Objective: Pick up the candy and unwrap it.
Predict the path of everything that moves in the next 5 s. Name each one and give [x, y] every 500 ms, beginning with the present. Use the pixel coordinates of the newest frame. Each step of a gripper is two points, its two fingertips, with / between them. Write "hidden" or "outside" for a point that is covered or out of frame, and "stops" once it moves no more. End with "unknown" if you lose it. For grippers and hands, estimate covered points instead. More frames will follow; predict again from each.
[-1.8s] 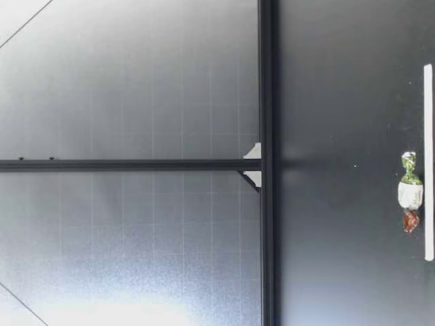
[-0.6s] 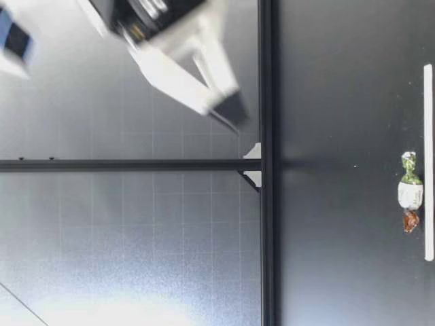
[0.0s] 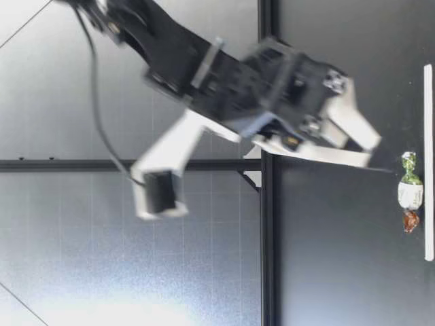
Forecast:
candy in green, white and red wrapper: [410, 193] [410, 193] [406, 202] [320, 197] [234, 191] [165, 186] [166, 188] [167, 190] [165, 170] [155, 170] [163, 186]
robot's left gripper: outside outside outside outside [125, 305]/outside [129, 251]/[142, 269] [137, 237]/[149, 251] [141, 243]/[142, 243] [149, 255]/[149, 255] [160, 255]/[161, 255] [148, 243]/[166, 264]
robot's right gripper: [350, 162]/[319, 158] [389, 162]/[357, 157] [386, 162]/[377, 161] [337, 160]/[337, 160] [199, 133]/[199, 133] [146, 135]/[146, 135] [145, 137]/[145, 137] [147, 138]/[147, 138] [164, 113]/[164, 113] [138, 119]/[138, 119] [147, 130]/[147, 130]

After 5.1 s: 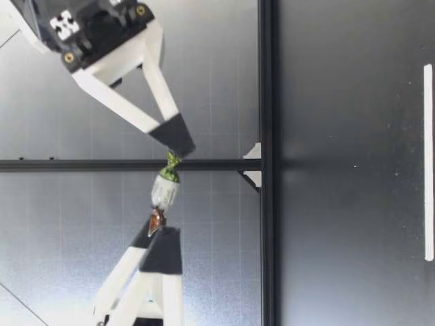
candy in green, white and red wrapper: [165, 190] [167, 196] [169, 196] [158, 190] [158, 190] [165, 192] [172, 193] [179, 195] stops
robot's left gripper: [145, 239]/[161, 258] [144, 239]/[156, 254] [145, 247]/[145, 247] [145, 257]/[146, 257] [140, 255]/[140, 255] [142, 256]/[142, 256] [145, 256]/[145, 256] [146, 256]/[146, 256] [148, 257]/[149, 257] [164, 265]/[165, 267] [154, 244]/[142, 255]
robot's right gripper: [149, 136]/[149, 136] [151, 144]/[151, 144] [152, 144]/[152, 144] [146, 126]/[146, 126] [146, 128]/[146, 128] [121, 136]/[137, 140] [94, 173]/[115, 170] [109, 185]/[125, 180] [125, 178]/[125, 178] [121, 177]/[122, 177] [119, 178]/[119, 178]

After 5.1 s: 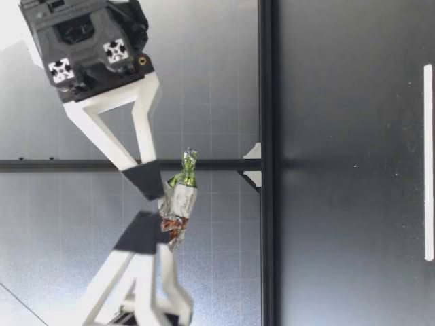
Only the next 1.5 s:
candy in green, white and red wrapper: [181, 198] [185, 194] [186, 190] [188, 185]
robot's left gripper: [152, 238]/[133, 245] [201, 221]/[190, 213] [218, 223]/[214, 215] [168, 227]/[160, 237]
robot's right gripper: [119, 178]/[119, 178] [116, 179]/[116, 179] [126, 171]/[126, 171] [135, 166]/[135, 165]

